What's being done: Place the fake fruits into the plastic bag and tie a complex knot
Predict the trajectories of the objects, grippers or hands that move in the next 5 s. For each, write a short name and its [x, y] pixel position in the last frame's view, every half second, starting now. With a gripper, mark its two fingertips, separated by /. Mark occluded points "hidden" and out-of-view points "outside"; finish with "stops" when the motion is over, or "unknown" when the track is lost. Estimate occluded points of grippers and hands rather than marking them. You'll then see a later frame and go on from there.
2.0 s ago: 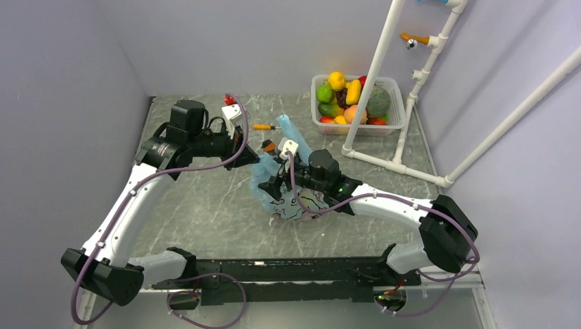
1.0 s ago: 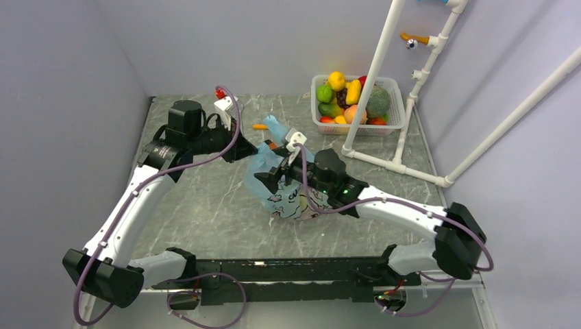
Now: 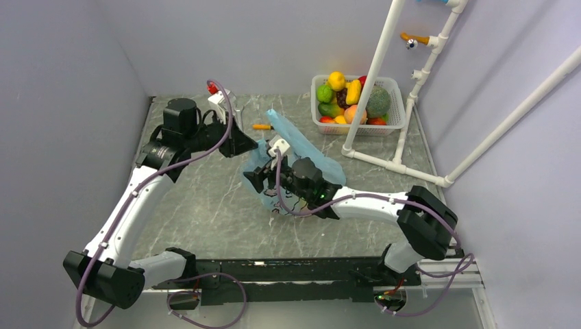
robot's left gripper: [258, 144]/[258, 144] [253, 143]/[253, 143] [253, 142]/[253, 142] [248, 143]/[248, 143] [219, 143]/[231, 164] [253, 160]/[254, 178] [260, 167]/[260, 167] [258, 166]/[258, 166] [259, 157]/[259, 157] [260, 152]/[260, 152] [267, 158]/[267, 158]
robot's right gripper: [244, 173]/[259, 157] [267, 187]/[274, 175] [243, 173]/[261, 151] [262, 182]/[263, 181] [261, 184]/[261, 184] [260, 185]/[260, 185] [256, 193]/[263, 178] [255, 184]/[262, 156] [266, 168]/[270, 129] [298, 157]/[309, 132] [293, 168]/[302, 147]

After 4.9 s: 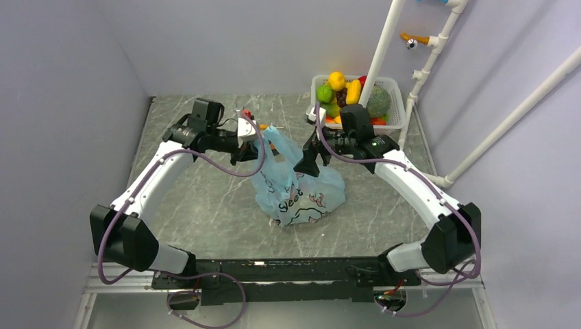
robot's left gripper: [266, 157]/[266, 157] [268, 159]/[268, 160] [251, 150]/[251, 172] [257, 154]/[256, 167] [279, 169]/[279, 169] [284, 164]/[284, 164] [283, 166]/[283, 166] [266, 159]/[266, 159] [274, 157]/[274, 157] [288, 162]/[288, 162] [291, 164]/[291, 164]
robot's right gripper: [294, 168]/[303, 147] [290, 168]/[292, 161] [294, 164]/[294, 164] [295, 166]/[295, 166] [296, 165]/[296, 164] [296, 176]/[297, 162] [292, 175]/[296, 158] [299, 167]/[299, 167] [304, 165]/[304, 164] [297, 173]/[300, 167] [293, 170]/[298, 158]

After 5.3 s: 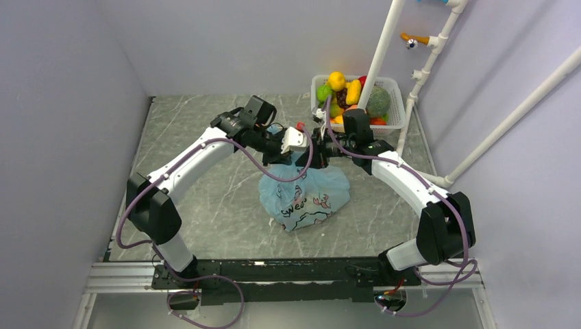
light blue printed plastic bag: [303, 191] [303, 191] [303, 192] [303, 193] [303, 194] [303, 195] [304, 196] [305, 195] [307, 195] [308, 195] [294, 200]
robot's left gripper: [292, 164]/[292, 164] [251, 118]/[258, 141] [277, 129]/[277, 146] [278, 136]/[277, 146] [277, 140]/[277, 140] [282, 169]/[282, 169] [289, 188]/[289, 188] [293, 174]/[293, 174] [293, 173]/[293, 173] [294, 175]/[294, 175] [297, 178]/[297, 178]
robot's right gripper: [296, 163]/[296, 161] [297, 165]/[297, 164] [298, 166]/[298, 166] [298, 167]/[298, 167] [298, 168]/[299, 167] [298, 167]/[298, 166] [299, 168]/[300, 168] [289, 168]/[290, 168] [312, 149]/[320, 140] [315, 185]/[323, 176] [281, 189]/[289, 180]

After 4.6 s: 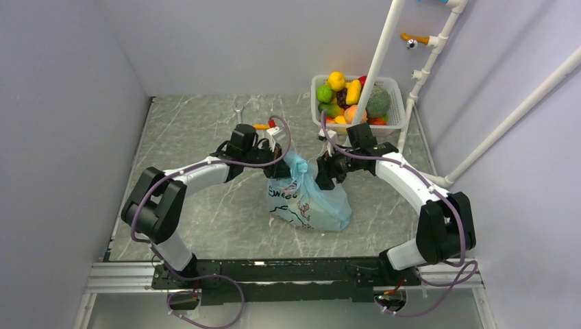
light blue printed plastic bag: [308, 195] [291, 201] [285, 202] stops
robot's left gripper: [295, 176]/[295, 176] [296, 181]/[296, 181] [293, 184]/[293, 184] [291, 185]/[291, 185] [294, 183]/[294, 183] [293, 181]/[293, 181] [294, 181]/[294, 181] [274, 171]/[276, 177] [259, 168]/[264, 185] [266, 165]/[271, 185] [268, 173]/[273, 192]
robot's right gripper: [312, 188]/[320, 179] [278, 185]/[285, 176] [284, 181]/[292, 170] [298, 176]/[302, 171] [279, 182]/[285, 175] [288, 178]/[293, 172] [291, 180]/[294, 176] [291, 177]/[291, 177] [283, 178]/[283, 177] stops

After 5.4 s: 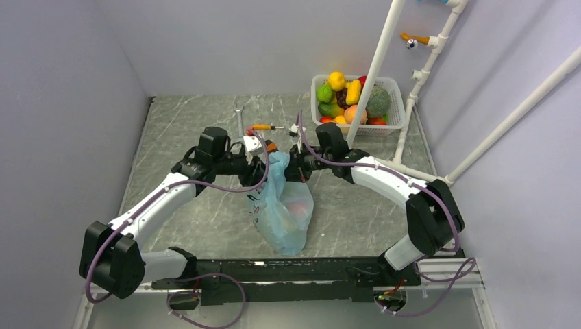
light blue printed plastic bag: [282, 204] [279, 198] [276, 193] [271, 191] [266, 190] [266, 191] [265, 191] stops
robot's left gripper: [270, 172]/[272, 178] [252, 168]/[252, 168] [237, 163]/[237, 163] [231, 178]/[231, 178] [222, 177]/[222, 177] [231, 171]/[236, 177] [206, 150]/[222, 169] [203, 156]/[210, 179] [216, 161]/[218, 184] [226, 164]/[227, 183] [223, 171]/[223, 171]
robot's right gripper: [280, 179]/[280, 178] [293, 176]/[294, 176] [312, 170]/[312, 170] [322, 185]/[322, 184] [335, 186]/[335, 186] [309, 188]/[315, 167] [302, 187]/[306, 169] [294, 182]/[295, 158] [297, 182]/[295, 167] [299, 181]/[298, 173] [297, 175]/[297, 174]

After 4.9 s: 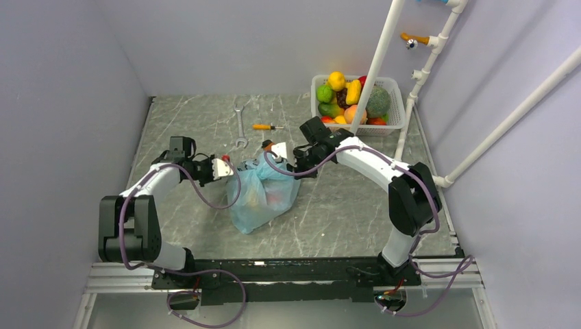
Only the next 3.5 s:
light blue printed plastic bag: [262, 192] [261, 174] [262, 181] [262, 189] [263, 188] [261, 179] [260, 175] [260, 183]
robot's left gripper: [225, 175]/[225, 175] [216, 167]/[216, 167] [211, 169]/[211, 169] [212, 189]/[212, 189] [218, 181]/[218, 181] [211, 171]/[211, 171] [213, 193]/[213, 193] [210, 186]/[210, 186]
robot's right gripper: [296, 178]/[296, 178] [306, 167]/[306, 167] [308, 165]/[308, 165] [316, 181]/[316, 179] [309, 185]/[309, 170] [309, 168]/[309, 168] [312, 179]/[312, 178] [313, 175]/[313, 175]

